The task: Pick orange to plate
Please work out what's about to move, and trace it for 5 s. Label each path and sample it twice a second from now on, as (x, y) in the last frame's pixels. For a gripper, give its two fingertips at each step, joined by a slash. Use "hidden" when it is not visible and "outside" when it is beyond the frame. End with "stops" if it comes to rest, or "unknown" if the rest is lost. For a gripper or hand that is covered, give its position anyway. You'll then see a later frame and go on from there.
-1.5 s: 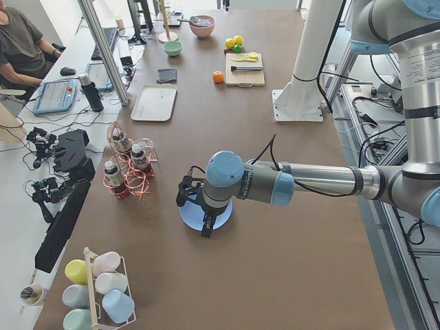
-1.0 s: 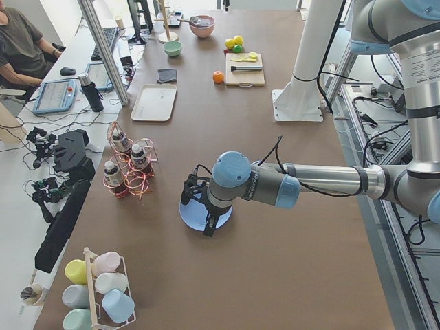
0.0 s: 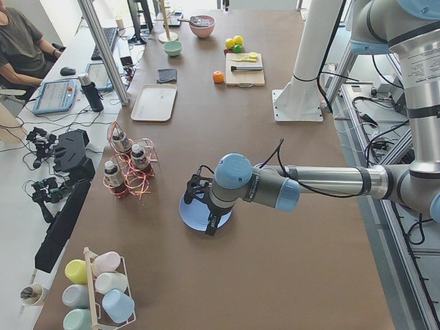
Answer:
robot's left gripper: (210, 230)/(218, 206) (209, 229)/(218, 206) (214, 232)/(221, 209) (215, 235)/(222, 211) (213, 234)/(219, 211) (205, 235)/(211, 214) (200, 237)/(206, 217) (196, 240)/(202, 220) (199, 238)/(205, 220) (201, 238)/(205, 222) (202, 235)/(205, 226)

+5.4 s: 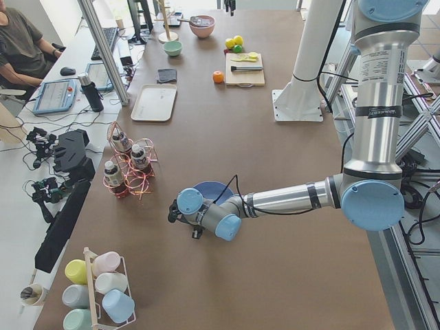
blue plate: (210, 204) (205, 171) (210, 139) (222, 109) (229, 100) stops
robot's left gripper: (203, 228)/(203, 228) (196, 196)/(196, 195) (207, 154)/(207, 153) (224, 120)/(224, 120) (233, 113)/(233, 113) (233, 117)/(233, 110) (233, 121)/(232, 107) (233, 121)/(232, 107) (234, 120)/(233, 107) (231, 119)/(231, 105) (225, 128)/(226, 114)
robot's right gripper: (232, 16)/(228, 12) (227, 17)/(223, 13) (221, 29)/(219, 25) (218, 50)/(217, 44) (222, 63)/(221, 57) (222, 67)/(221, 61) (221, 74)/(220, 67) (220, 78)/(218, 71) (218, 80)/(217, 74) (217, 81)/(216, 75) (228, 94)/(228, 87)

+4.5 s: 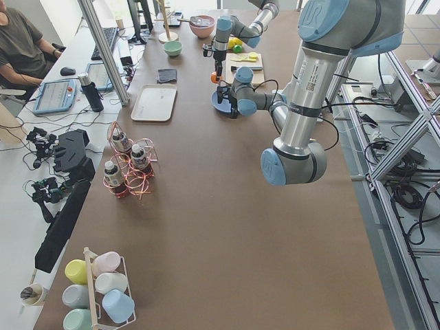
orange: (216, 78) hidden hidden hidden hidden (233, 99) stops
robot's left gripper: (231, 119)/(231, 105) (225, 127)/(227, 114) (224, 134)/(225, 120) (224, 134)/(225, 120) (218, 132)/(217, 118) (203, 160)/(208, 145) (207, 212)/(214, 192) (212, 244)/(217, 220) stops
robot's right gripper: (217, 81)/(216, 75) (228, 93)/(227, 87) (231, 102)/(230, 95) (232, 102)/(231, 94) (225, 84)/(225, 76) (212, 47)/(211, 41) (217, 16)/(214, 10) (224, 7)/(222, 1) stops

